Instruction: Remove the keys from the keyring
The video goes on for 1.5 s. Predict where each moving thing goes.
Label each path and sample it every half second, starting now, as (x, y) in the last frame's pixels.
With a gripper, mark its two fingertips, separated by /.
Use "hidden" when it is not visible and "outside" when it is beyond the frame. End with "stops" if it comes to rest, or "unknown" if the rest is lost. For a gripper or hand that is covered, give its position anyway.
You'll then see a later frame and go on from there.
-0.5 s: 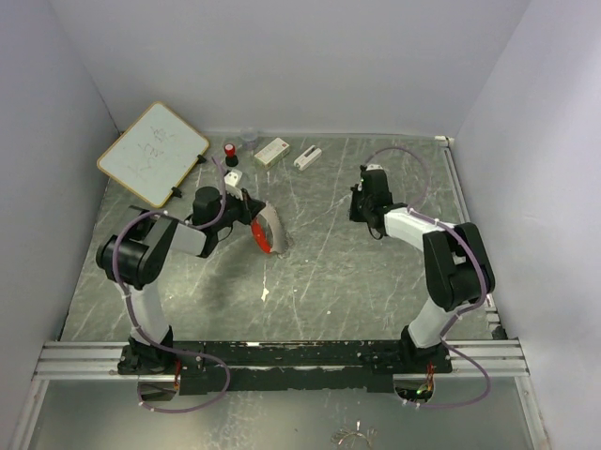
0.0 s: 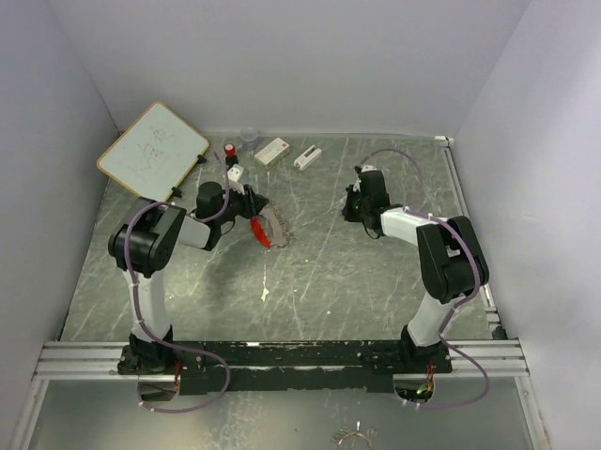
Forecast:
robot's left gripper: (264, 198)/(269, 200) (248, 182)/(269, 192) (216, 180)/(244, 188) (198, 183)/(229, 188)
robot's right gripper: (343, 212)/(345, 212) (337, 204)/(348, 205) (366, 189)/(378, 191) (384, 186)/(404, 192)

